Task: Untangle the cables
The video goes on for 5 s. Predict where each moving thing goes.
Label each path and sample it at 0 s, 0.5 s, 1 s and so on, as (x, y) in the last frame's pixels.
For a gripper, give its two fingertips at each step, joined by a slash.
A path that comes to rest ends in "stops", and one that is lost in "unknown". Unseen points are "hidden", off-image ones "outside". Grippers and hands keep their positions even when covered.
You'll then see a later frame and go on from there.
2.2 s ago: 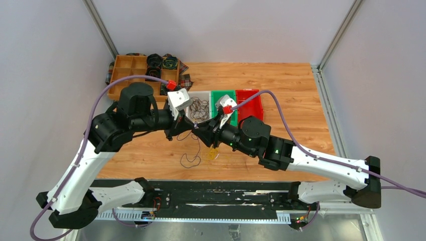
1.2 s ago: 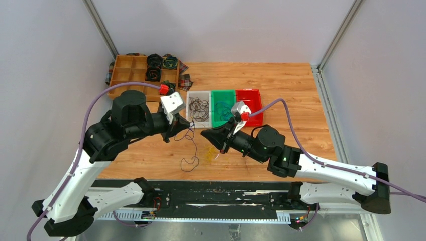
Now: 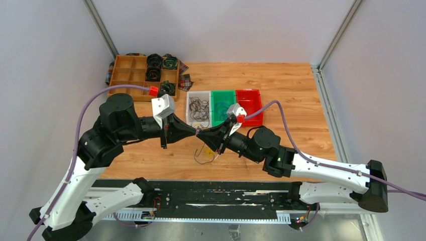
dark blue cable: (203, 149) (198, 156) (193, 155) (194, 155) (194, 155) (194, 156) (194, 157) (193, 157) stops
yellow cable: (207, 145) (206, 143) (205, 144) (205, 144) (205, 145) (206, 146) (206, 146) (206, 147) (208, 144) (214, 134) (229, 120)
yellow cable: (210, 152) (210, 154) hidden hidden (208, 159) (209, 159) (210, 158) (210, 158) (212, 157) (219, 154) (233, 150)
yellow cable: (210, 152) (210, 154) hidden hidden (208, 159) (209, 159) (210, 158) (210, 158) (212, 158) (219, 155) (234, 151)
robot's left gripper: (196, 132)/(196, 132) (196, 133)/(196, 133) (196, 132)/(196, 132) (196, 132)/(196, 132) (196, 133)/(196, 133) (197, 138)/(197, 138) (196, 142)/(196, 142) (193, 142)/(193, 142) stops
robot's right gripper: (197, 134)/(199, 131) (198, 137)/(203, 130) (199, 146)/(204, 135) (196, 142)/(198, 136) (198, 137)/(198, 137) (196, 135)/(196, 135) (200, 131)/(200, 131) (210, 134)/(216, 124) (203, 137)/(205, 133) (226, 124)/(226, 124) (244, 112)/(244, 112)

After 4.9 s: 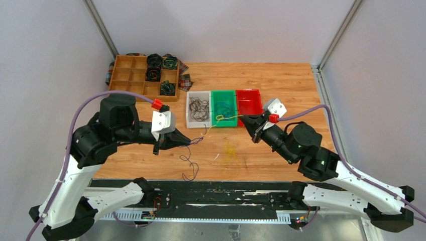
dark blue cable: (191, 156) (189, 152) (199, 101) (214, 78) (220, 76) (226, 72) (220, 81) (219, 94) (222, 104) (224, 110) (224, 111)
yellow cable: (222, 123) (245, 112) (245, 122) (251, 125) (254, 127) stops
yellow cable: (230, 151) (242, 146) stops
yellow cable: (230, 152) (243, 147) stops
robot's left gripper: (191, 142)/(191, 142) (188, 135)/(188, 135) (204, 62)/(204, 62) (214, 36)/(214, 36) (227, 35)/(227, 35) (229, 29)/(229, 29) (226, 41)/(226, 41) (229, 63)/(229, 63) (232, 86)/(232, 87) (243, 98)/(244, 98) (223, 108)/(223, 108)
robot's right gripper: (239, 115)/(239, 115) (262, 104)/(262, 104) (259, 117)/(259, 117) (270, 120)/(270, 120) (272, 122)/(272, 122) stops

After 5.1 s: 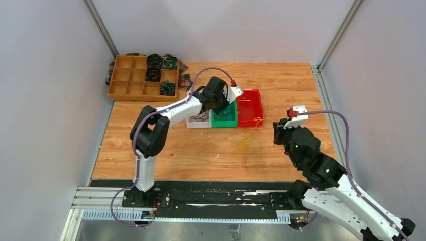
yellow cable: (256, 127) (248, 123) (238, 123) (235, 118) (230, 109) (225, 99) (219, 91) (215, 90) (234, 102) (245, 104) (249, 106)
yellow cable: (244, 144) (243, 144) (242, 144) (242, 144) (238, 141) (233, 138) (226, 139) (220, 149) (222, 152) stops
yellow cable: (244, 145) (244, 145) (242, 145) (242, 144) (238, 142) (233, 138) (227, 140) (223, 151) stops
robot's left gripper: (223, 107)/(224, 109) (223, 100)/(225, 118) (240, 115)/(239, 127) (238, 117)/(238, 117) (240, 93)/(240, 93) (233, 75)/(233, 75) (212, 46)/(212, 46) (200, 26)/(200, 27) (238, 70)/(238, 70) (252, 71)/(253, 71) (256, 78)/(256, 78)
robot's right gripper: (274, 122)/(274, 122) (264, 121)/(264, 120) (246, 120)/(246, 120) (242, 120)/(247, 118) (239, 120)/(247, 117) (228, 120)/(232, 118) (223, 140)/(226, 139) (224, 143)/(229, 140) (243, 123)/(255, 121) (260, 121)/(273, 122) (264, 123)/(276, 124)

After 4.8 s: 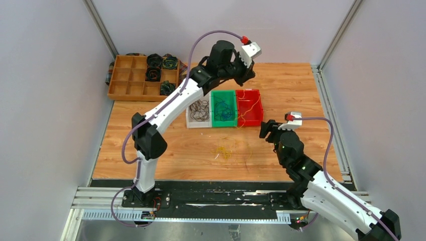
yellow cable: (222, 152) (222, 152) (222, 152) (222, 152) (222, 152) (222, 152) (222, 152) (222, 152) (222, 152) (225, 149) (229, 143)
yellow cable: (222, 152) (222, 152) (222, 152) (222, 152) (222, 152) (222, 152) (222, 152) (222, 152) (222, 152) (225, 150) (229, 144)
robot's left gripper: (255, 75)/(255, 75) (260, 67)/(260, 67) (256, 76)/(256, 76) (255, 93)/(255, 93) (248, 100)/(248, 100) (249, 100)/(253, 107) (247, 94)/(255, 109) (226, 110)/(227, 128) (221, 133)/(215, 147) (221, 141)/(219, 144) (219, 137)/(219, 137)
robot's right gripper: (263, 121)/(276, 123) (264, 123)/(277, 125) (266, 124)/(278, 126) (270, 125)/(281, 127) (275, 125)/(286, 127) (276, 123)/(287, 125) (276, 123)/(286, 126) (270, 124)/(281, 126) (269, 125)/(279, 126) (269, 125)/(278, 126) (260, 125)/(272, 125)

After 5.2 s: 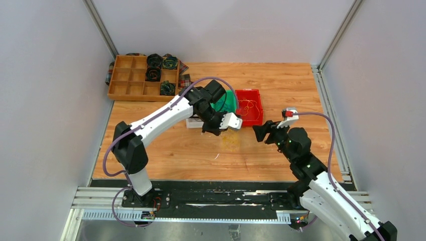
yellow cable: (230, 138) (232, 132) (230, 131) (229, 128) (229, 128) (225, 120) (225, 118) (221, 117) (220, 118) (218, 120) (217, 122)
yellow cable: (230, 140) (232, 135) (230, 133) (230, 130) (229, 131) (227, 125) (228, 125) (225, 126) (222, 125) stops
robot's left gripper: (219, 136)/(219, 136) (224, 132)/(224, 132) (224, 135)/(224, 135) (224, 134)/(224, 134) (225, 131)/(225, 131) (217, 117)/(218, 117) (212, 101)/(212, 102) (210, 112)/(210, 112) (209, 116)/(209, 116) (206, 125)/(206, 125) (205, 129)/(205, 129)
robot's right gripper: (254, 125)/(265, 124) (238, 131)/(247, 123) (226, 133)/(232, 126) (225, 131)/(231, 125) (231, 129)/(235, 125) (239, 137)/(242, 135) (240, 142)/(244, 140) (233, 125)/(244, 115) (222, 125)/(233, 114) (222, 115)/(230, 109) (217, 110)/(226, 104)

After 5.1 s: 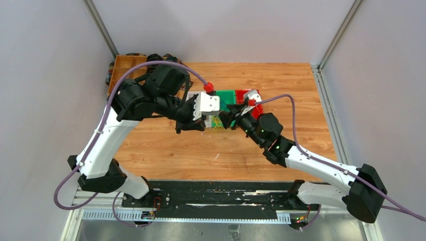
yellow cable: (217, 122) (221, 122) (222, 94) (231, 88) (246, 106) (249, 109) (250, 111) (250, 114) stops
yellow cable: (219, 125) (222, 132) (216, 161) stops
robot's left gripper: (205, 130)/(205, 130) (205, 127)/(205, 127) (201, 94)/(201, 94) (215, 95)/(215, 95) (250, 97)/(250, 97) (257, 95)/(257, 95) (252, 95)/(252, 95) (246, 103)/(246, 103) (246, 110)/(246, 110) (247, 106)/(248, 117) (243, 96)/(245, 112)
robot's right gripper: (217, 110)/(225, 105) (221, 122)/(225, 120) (227, 136)/(231, 134) (236, 129)/(246, 126) (264, 120)/(275, 121) (275, 120)/(285, 122) (277, 122)/(285, 124) (276, 123)/(284, 124) (277, 123)/(285, 125) (280, 115)/(291, 123) (268, 102)/(275, 111)

